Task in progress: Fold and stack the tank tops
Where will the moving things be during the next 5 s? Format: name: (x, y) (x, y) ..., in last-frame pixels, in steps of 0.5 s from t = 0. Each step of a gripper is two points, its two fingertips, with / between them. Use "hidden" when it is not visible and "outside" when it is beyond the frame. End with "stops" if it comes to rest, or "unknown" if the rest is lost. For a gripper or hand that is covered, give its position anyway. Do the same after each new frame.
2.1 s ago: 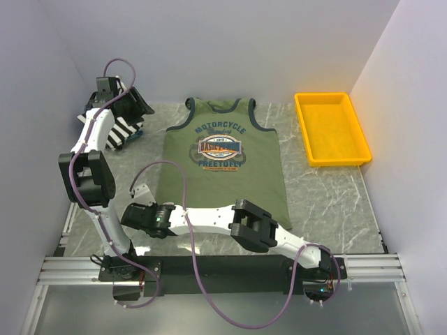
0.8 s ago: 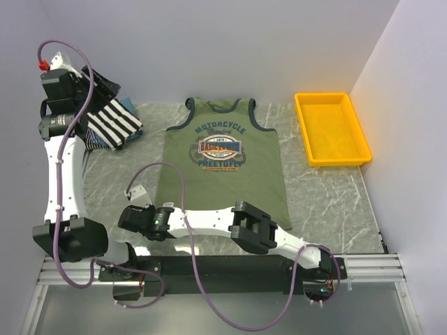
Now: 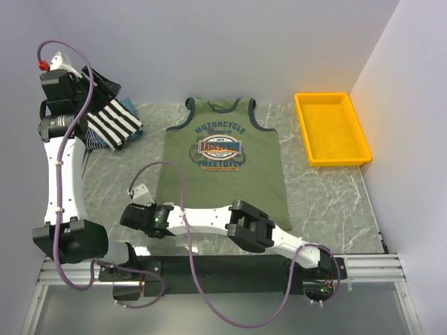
green tank top: (221, 165) (221, 165) (223, 167) (223, 168) (223, 168) (218, 170) (213, 172) (212, 173) (218, 173) (222, 174) (224, 174)
robot's left gripper: (107, 96)/(119, 85) (116, 102)/(127, 92) (145, 138)/(155, 129) (156, 153)/(165, 146) (161, 150)/(167, 145) (164, 147)/(164, 147) (148, 141)/(148, 141) (158, 135)/(158, 135) (183, 132)/(183, 132) (198, 133)/(198, 133) (202, 134)/(202, 134)
robot's right gripper: (149, 222)/(156, 218) (158, 223)/(158, 223) (171, 235)/(171, 235) (172, 237)/(172, 237) (174, 237)/(174, 237) (170, 234)/(170, 234) (156, 230)/(156, 230) (172, 236)/(172, 236) (187, 230)/(187, 230) (201, 230)/(201, 230) (208, 229)/(208, 229)

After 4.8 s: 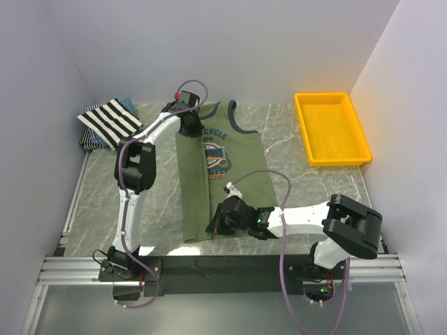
green tank top: (223, 174) (225, 174) (226, 174) (226, 174) (226, 174) (226, 174) (225, 174) (225, 174) (223, 177) (220, 183) (219, 184)
robot's left gripper: (201, 134)/(201, 134) (205, 133)/(205, 133) (208, 138)/(208, 138) (209, 137)/(209, 137) (208, 138)/(217, 134) (209, 119)/(220, 114) (192, 166)/(201, 161) (202, 211)/(211, 206) (186, 228)/(194, 221) (174, 225)/(186, 217) (234, 168)/(246, 166)
robot's right gripper: (207, 230)/(207, 230) (211, 229)/(211, 229) (215, 228)/(215, 228) (218, 228)/(218, 228) (219, 228)/(225, 229) (250, 197)/(258, 202) (232, 209)/(242, 210) (226, 225)/(237, 223) (219, 236)/(230, 233) (215, 248)/(228, 245) (261, 201)/(274, 207)

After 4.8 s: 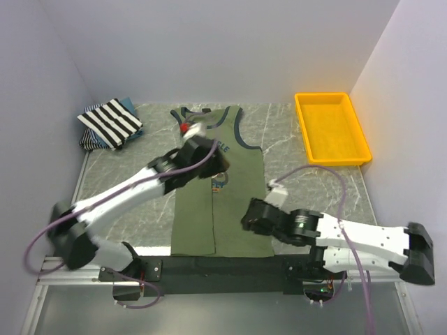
robot's left gripper: (215, 169)/(228, 165) (239, 194)/(250, 195) (236, 211)/(248, 213) (246, 227)/(257, 230) (264, 237)/(273, 241) (266, 244)/(276, 249) (268, 246)/(277, 252) (268, 249)/(270, 251) (258, 244)/(258, 244) (247, 240)/(247, 240) (235, 243)/(235, 243)
robot's right gripper: (242, 220)/(256, 223) (269, 160)/(278, 166) (262, 156)/(269, 159) (261, 153)/(266, 156) (264, 154)/(265, 155) (263, 155)/(263, 155) (263, 155)/(263, 155) (263, 155)/(263, 155) (263, 153)/(263, 153) (260, 143)/(260, 143) (240, 134)/(240, 134)

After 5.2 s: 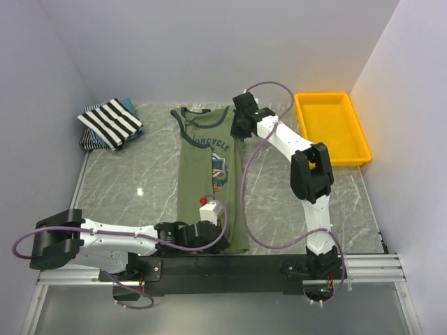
robot's left gripper: (229, 245)/(229, 245) (223, 247)/(223, 247) (219, 249)/(219, 249) (217, 251)/(217, 251) (203, 249)/(212, 249) (176, 210)/(187, 205) (174, 222)/(184, 216) (168, 243)/(180, 233) (166, 257)/(178, 248) (171, 258)/(177, 253) (178, 248)/(178, 248)
robot's right gripper: (235, 136)/(235, 136) (223, 138)/(223, 138) (215, 140)/(215, 140) (211, 147)/(212, 147) (206, 137)/(215, 138) (241, 144)/(250, 147) (239, 216)/(247, 216) (239, 242)/(250, 244) (233, 248)/(243, 250) (230, 252)/(238, 254) (238, 254)/(238, 254)

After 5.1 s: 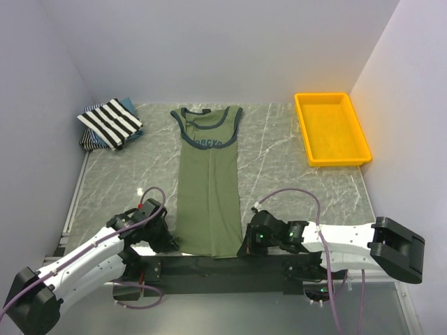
green tank top: (208, 181) (210, 184) (210, 181) (210, 167) (210, 160) stops
robot's left gripper: (178, 248)/(178, 248) (185, 258)/(185, 258) (187, 234)/(187, 234) (189, 186)/(189, 186) (193, 161)/(193, 161) (189, 157)/(190, 156) (176, 146)/(185, 136) (190, 154)/(190, 154) (196, 143)/(196, 143) (185, 141)/(190, 136) (187, 181)/(187, 181)
robot's right gripper: (238, 255)/(238, 255) (238, 262)/(238, 262) (233, 242)/(233, 242) (232, 189)/(232, 189) (229, 160)/(229, 160) (227, 152)/(229, 152) (233, 144)/(241, 146) (228, 175)/(235, 176) (225, 188)/(231, 189) (220, 180)/(227, 180) (194, 166)/(199, 166)

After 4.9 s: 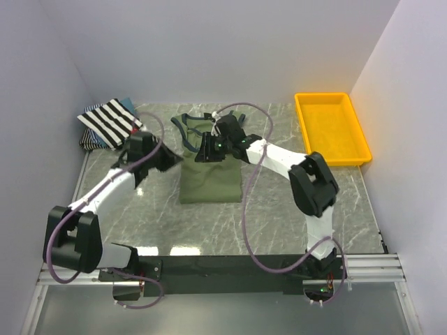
green tank top: (210, 158) (210, 158) (210, 158) (210, 158) (210, 158) (210, 158) (212, 169) (215, 187) (219, 205) stops
robot's left gripper: (183, 159)/(183, 159) (190, 196)/(190, 196) (190, 196)/(190, 196) (182, 182)/(189, 177) (175, 210)/(187, 200) (178, 201)/(185, 194) (184, 198)/(184, 198) (191, 229)/(191, 229) (188, 254)/(188, 254) (187, 215)/(195, 210) (163, 167)/(166, 164)
robot's right gripper: (196, 160)/(201, 161) (191, 163)/(195, 164) (197, 147)/(201, 149) (223, 133)/(230, 136) (241, 200)/(250, 203) (235, 197)/(243, 201) (237, 199)/(237, 199) (241, 224)/(241, 224) (251, 255)/(251, 255) (236, 213)/(247, 214) (208, 156)/(215, 156)

